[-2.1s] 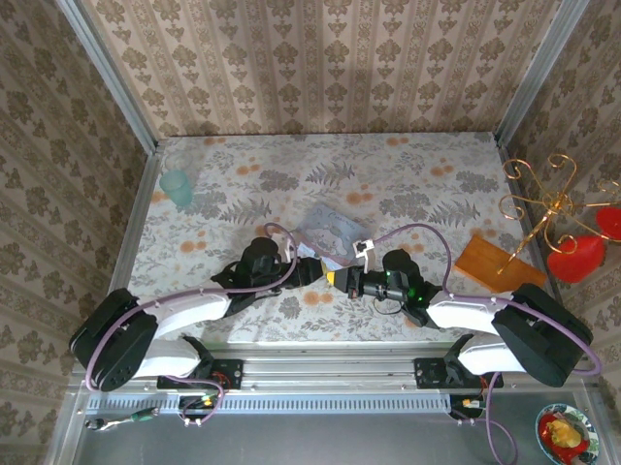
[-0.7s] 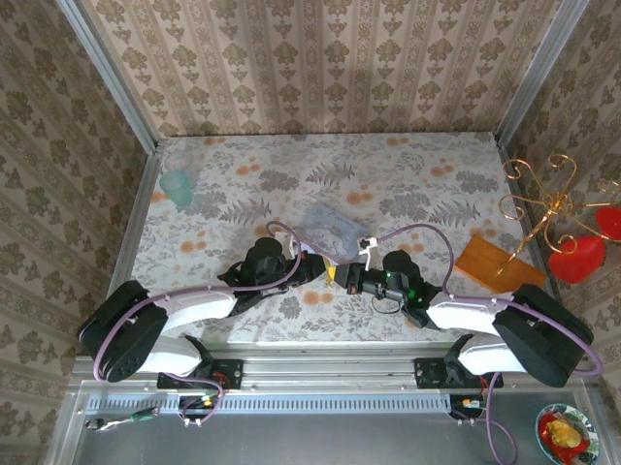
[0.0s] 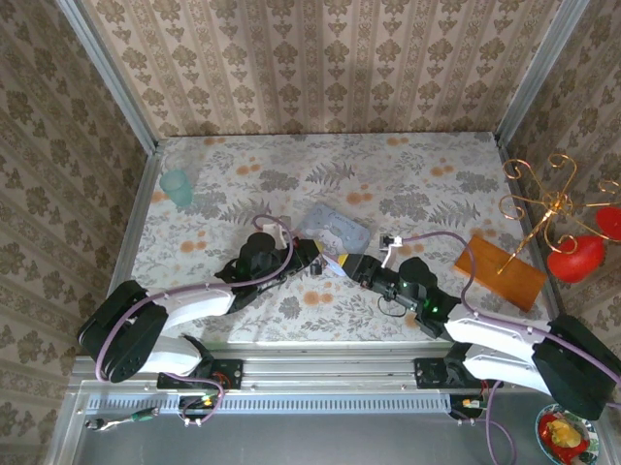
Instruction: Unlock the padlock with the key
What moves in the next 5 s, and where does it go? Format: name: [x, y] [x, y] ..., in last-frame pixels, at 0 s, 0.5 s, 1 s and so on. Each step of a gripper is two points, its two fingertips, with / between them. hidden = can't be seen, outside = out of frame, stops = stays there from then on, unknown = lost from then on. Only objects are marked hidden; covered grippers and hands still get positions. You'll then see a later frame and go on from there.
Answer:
small black padlock: [316, 266] [316, 266] [316, 266] [316, 266] [316, 266] [316, 266] [316, 266] [316, 266] [319, 263] [323, 260] [326, 257]
small silver key: [338, 258] [337, 256] [336, 254] [335, 253] [336, 251] [336, 251] [336, 259] [331, 273] [336, 273] [345, 267] [349, 266]
robot's left gripper: [321, 246]/[321, 246] [326, 241]/[327, 240] [330, 238]/[330, 237] [334, 239]/[335, 239] [334, 238]/[335, 238] [332, 238]/[333, 237] [312, 243]/[319, 240] [290, 265]/[305, 265] [294, 269]/[308, 270] [310, 262]/[324, 265] [317, 255]/[331, 259]
robot's right gripper: [340, 258]/[347, 261] [343, 255]/[350, 262] [340, 252]/[345, 259] [335, 254]/[340, 259] [336, 254]/[337, 256] [336, 257]/[336, 257] [337, 263]/[337, 264] [330, 278]/[330, 278] [336, 277]/[336, 277] [350, 261]/[350, 262] [351, 265]/[352, 266]

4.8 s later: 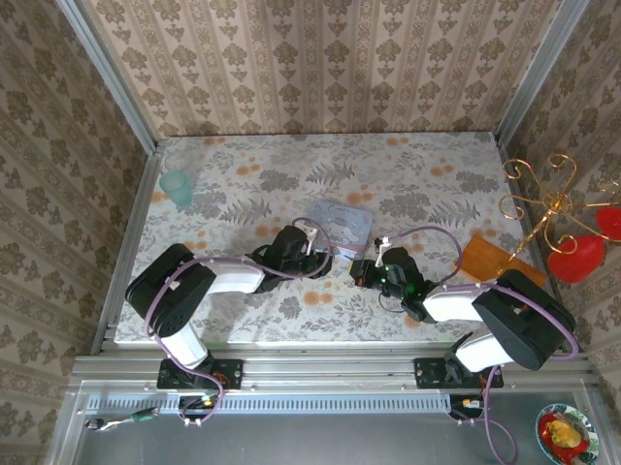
small black padlock: [326, 258] [326, 256] [325, 253] [327, 249] [329, 246] stops
small silver key: [349, 265] [349, 266] [348, 259] [342, 261] [337, 263] stops
robot's left gripper: [314, 255]/[329, 259] [321, 255]/[329, 258] [326, 257]/[328, 257] [329, 255]/[331, 255] [329, 250]/[331, 249] stops
robot's right gripper: [351, 265]/[352, 265] [352, 266]/[352, 266] [351, 257]/[352, 257] [345, 268]/[345, 268] [337, 271]/[338, 271] stops

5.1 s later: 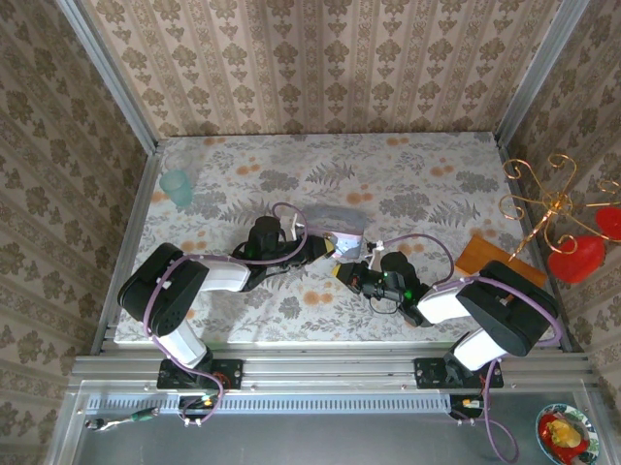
light blue tin box: [334, 232] [335, 232] [338, 233] [341, 234] stops
small black padlock: [330, 244] [330, 244] [331, 244] [333, 247] [334, 247] [336, 247] stops
robot's left gripper: [331, 248]/[332, 247] [331, 247]/[332, 247] [332, 248]/[334, 247] [335, 252]/[336, 251] [335, 252]/[337, 251] [339, 254]/[340, 253] [340, 254]/[341, 253] [342, 255]/[344, 255] [347, 255]/[349, 254] [345, 254]/[346, 253] [340, 253]/[342, 252]

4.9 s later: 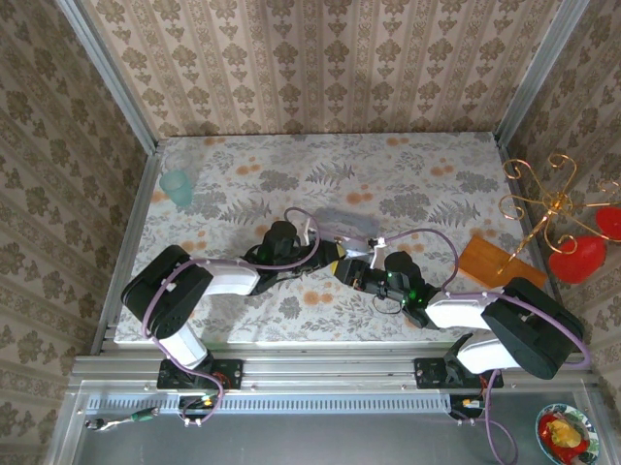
light blue tin box: [345, 235] [343, 234] [342, 235] [340, 236] [335, 239] [334, 242] [334, 243] [335, 243] [333, 244] stops
small black padlock: [341, 249] [336, 249] [334, 251] [331, 252] [324, 256] [325, 260] [327, 262] [327, 262] [326, 264] [321, 271] [319, 272]
small silver key: [338, 261] [338, 258] [337, 259] [335, 261] [332, 270] [331, 275] [331, 275] [331, 274] [330, 276] [328, 278] hidden
robot's left gripper: [341, 253]/[343, 252] [336, 253]/[337, 252] [334, 255]/[335, 255] [334, 257]/[335, 256] [323, 258]/[325, 257] [326, 265]/[328, 264] [328, 267]/[330, 266] [328, 267]/[330, 266] [327, 266]/[329, 265] [317, 272]/[320, 271] [297, 257]/[310, 258]
robot's right gripper: [333, 265]/[341, 268] [339, 260]/[345, 263] [338, 262]/[345, 266] [336, 263]/[342, 266] [332, 275]/[341, 270] [327, 284]/[335, 274] [327, 280]/[334, 272] [330, 276]/[332, 274] [325, 280]/[333, 273] [332, 276]/[345, 269] [332, 278]/[343, 274]

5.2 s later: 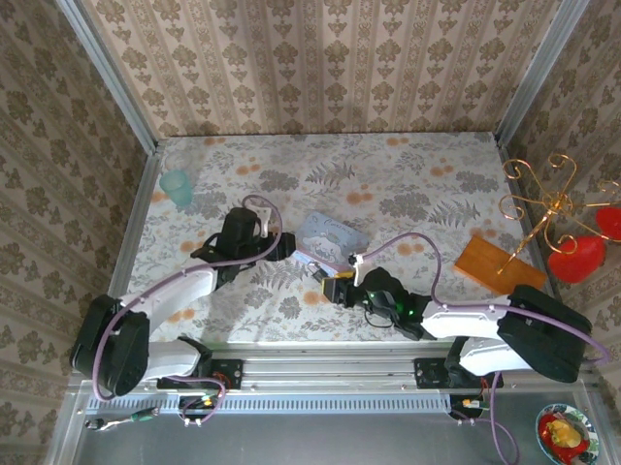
light blue tin box: [329, 245] [330, 239] [328, 233] [329, 233] [331, 232] [332, 232] [333, 230] [334, 229] [335, 228] [337, 227] [348, 231]
small black padlock: [318, 273] [321, 271] [324, 265] [328, 265] [331, 264] [335, 264] [339, 260] [343, 257] [347, 254] [353, 249] [366, 252]
robot's left gripper: [279, 239]/[294, 240] [287, 239]/[302, 240] [286, 237]/[300, 237] [287, 236]/[301, 237] [289, 236]/[302, 236] [296, 239]/[309, 239] [306, 245]/[319, 246] [307, 246]/[320, 247] [310, 247]/[323, 248] [314, 249]/[327, 249] [310, 255]/[323, 256]
robot's right gripper: [324, 280]/[336, 277] [321, 276]/[335, 273] [327, 271]/[338, 270] [325, 273]/[333, 272] [329, 270]/[331, 270] [336, 268]/[338, 268] [343, 262]/[345, 263] [344, 258]/[346, 259] [351, 254]/[353, 255] [354, 248]/[356, 250] [368, 254]/[370, 255]

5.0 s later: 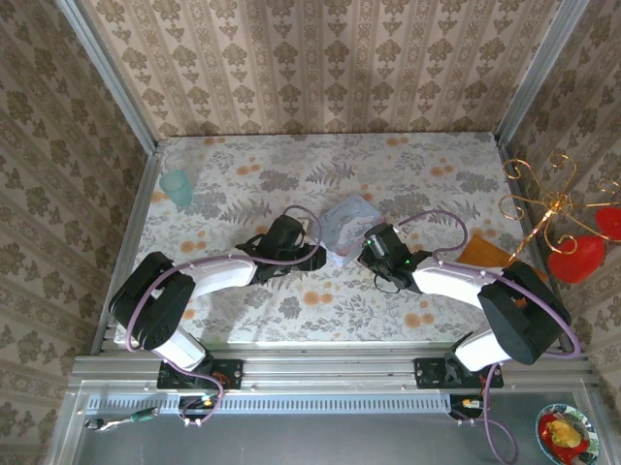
light blue tin box: [348, 231] [353, 231] [352, 231] [350, 232] [340, 238] stops
small black padlock: [366, 252] [372, 250] [376, 250] [380, 251] [369, 264] [368, 279] [368, 284] stops
robot's left gripper: [310, 254]/[324, 255] [307, 256]/[324, 258] [332, 231]/[353, 241] [330, 229]/[351, 238] [298, 236]/[320, 244] [248, 248]/[271, 250] [243, 244]/[266, 246] [227, 241]/[257, 240] [197, 228]/[233, 224] [189, 223]/[225, 224] [190, 219]/[225, 221]
robot's right gripper: [368, 254]/[370, 255] [372, 253]/[374, 254] [377, 257]/[379, 258] [383, 253]/[385, 254] [368, 267]/[370, 267] [368, 288]/[370, 288] [366, 285]/[375, 287] [370, 269]/[401, 269] [388, 247]/[424, 236] [402, 246]/[436, 234] [402, 234]/[436, 223]

